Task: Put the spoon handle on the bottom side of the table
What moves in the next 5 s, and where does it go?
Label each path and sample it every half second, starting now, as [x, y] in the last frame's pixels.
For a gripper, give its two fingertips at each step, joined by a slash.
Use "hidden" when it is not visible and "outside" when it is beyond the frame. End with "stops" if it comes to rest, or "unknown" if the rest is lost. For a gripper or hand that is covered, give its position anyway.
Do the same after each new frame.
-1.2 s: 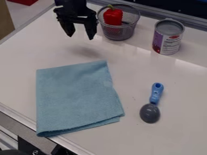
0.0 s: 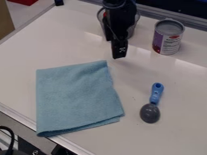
spoon with blue handle and gray bowl: [153, 104] [153, 104] [153, 104] [153, 104] [153, 104] [154, 104] [155, 102] [156, 102] [154, 112] [151, 121] [149, 125]
black robot gripper: [119, 58]/[108, 41] [127, 71]/[136, 55] [135, 83]/[158, 71] [139, 90]/[171, 88] [140, 95]/[170, 99] [147, 100]/[169, 102] [147, 99]/[161, 97] [146, 102]/[153, 96] [144, 118]/[145, 109] [142, 135]/[136, 123] [143, 145]/[131, 131]

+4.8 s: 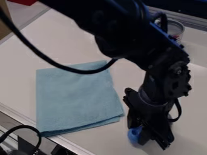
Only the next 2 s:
spoon with blue handle and gray bowl: [150, 127] [149, 122] [148, 120] stops
black robot gripper: [141, 145]/[131, 131] [147, 142]/[133, 131] [150, 139]/[132, 129] [154, 129]/[132, 116] [161, 114]/[134, 98]

